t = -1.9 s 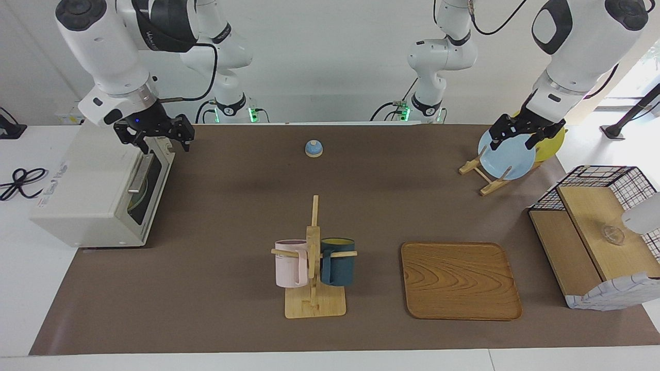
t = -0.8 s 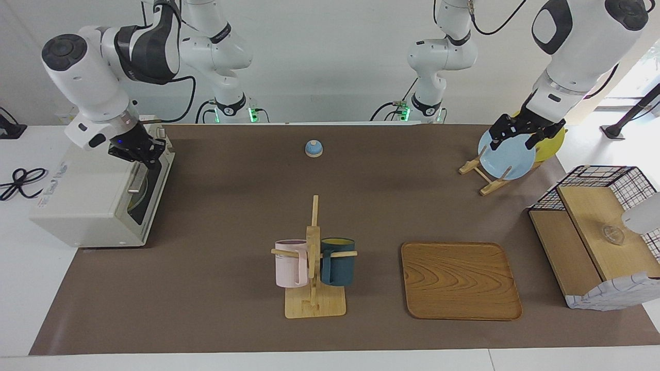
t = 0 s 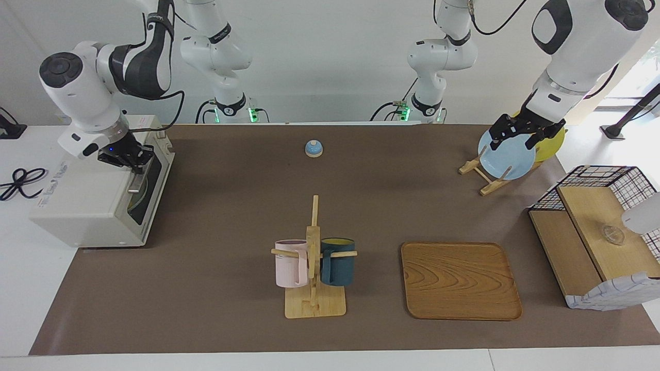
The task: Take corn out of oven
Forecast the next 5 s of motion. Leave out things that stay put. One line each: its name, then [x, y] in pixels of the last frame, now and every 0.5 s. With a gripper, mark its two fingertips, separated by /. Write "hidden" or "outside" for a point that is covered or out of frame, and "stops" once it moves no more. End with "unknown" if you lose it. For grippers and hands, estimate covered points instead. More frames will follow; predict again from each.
oven door with glass window: [147, 188] [148, 188] [153, 188] [162, 189] [174, 195] [179, 201] stops
yellow corn cob: hidden hidden [130, 192] [131, 191] [137, 190] [141, 190] stops
robot's right gripper: [139, 171]/[139, 171] [142, 172]/[142, 171] [157, 175]/[158, 175] [178, 184]/[178, 184] [200, 203]/[200, 203] [208, 212]/[208, 212] [209, 215]/[209, 215] [225, 215]/[225, 215] [200, 196]/[213, 195] [174, 186]/[189, 185] [173, 187]/[185, 187]

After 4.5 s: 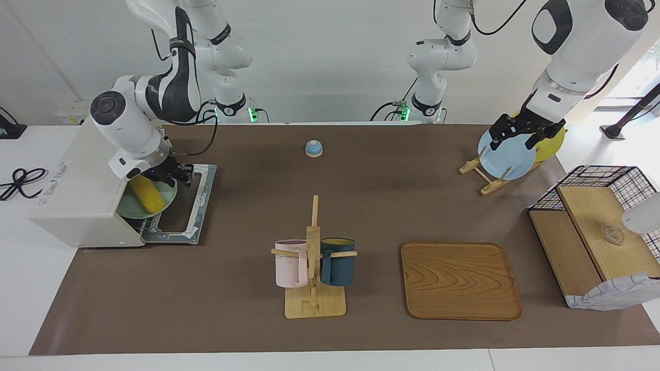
pale green plate: [146, 194] [146, 194] [146, 194] [146, 193] [147, 193] [160, 193] [185, 186] [228, 177] [289, 179] [317, 190] [320, 194]
yellow corn cob: [144, 191] [144, 191] [144, 191] [145, 191] [147, 191] [155, 193] [177, 187] [219, 179] [281, 179] [311, 189] [323, 191]
robot's right gripper: [174, 185]/[188, 185] [172, 188]/[184, 187] [169, 187]/[180, 186] [175, 188]/[179, 188] [177, 187]/[177, 187] [188, 182]/[189, 182] [205, 175]/[206, 175] [265, 167]/[266, 167] [327, 173]/[327, 173] [342, 184]/[343, 184] [342, 189]/[352, 189]

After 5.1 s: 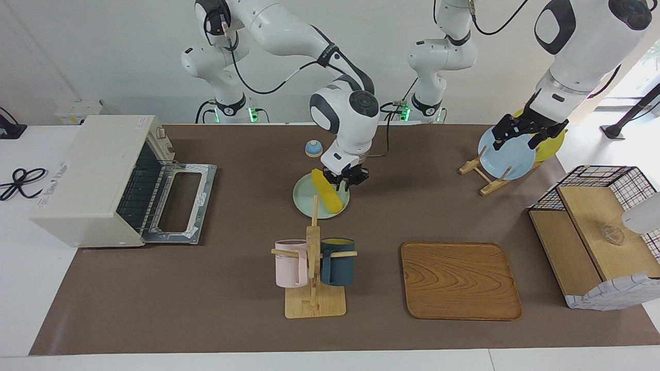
oven door with glass window: [180, 203] [180, 203] [180, 203] [180, 203] [179, 202] [169, 194] [154, 188] [150, 188] stops
yellow corn cob: [327, 191] [327, 191] [327, 191] [327, 191] [327, 191] [331, 192] [382, 199] [426, 231] [452, 256] [459, 268] [459, 269]
robot's left gripper: [499, 148]/[531, 146] [489, 149]/[522, 147] [401, 166]/[432, 164] [338, 191]/[365, 187] [316, 201]/[341, 198] [325, 202]/[339, 200] [380, 215]/[396, 212] [431, 245]/[448, 243] [453, 275]/[469, 274] [451, 283]/[468, 283] [456, 277]/[486, 278]
robot's right gripper: [337, 190]/[345, 191] [277, 194]/[278, 194] [230, 205]/[230, 205] [217, 205]/[217, 205] [209, 204]/[209, 204] [194, 189]/[194, 189] [167, 176]/[167, 176] [151, 165]/[151, 165] [166, 159]/[168, 159] [157, 155]/[183, 153] [154, 158]/[191, 155]

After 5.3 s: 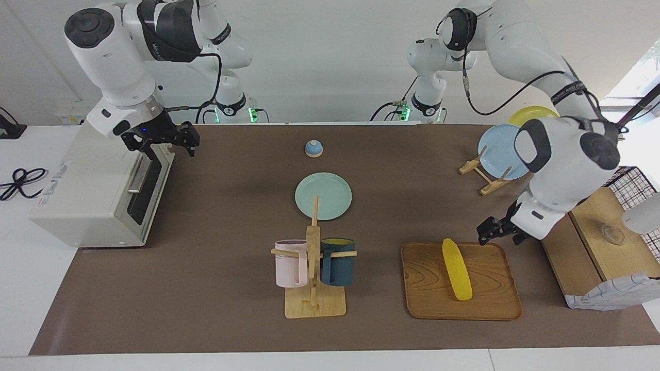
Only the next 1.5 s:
robot's left gripper: [484, 243]/[516, 242] [506, 159]/[540, 157] [500, 124]/[532, 123] [503, 133]/[535, 131]

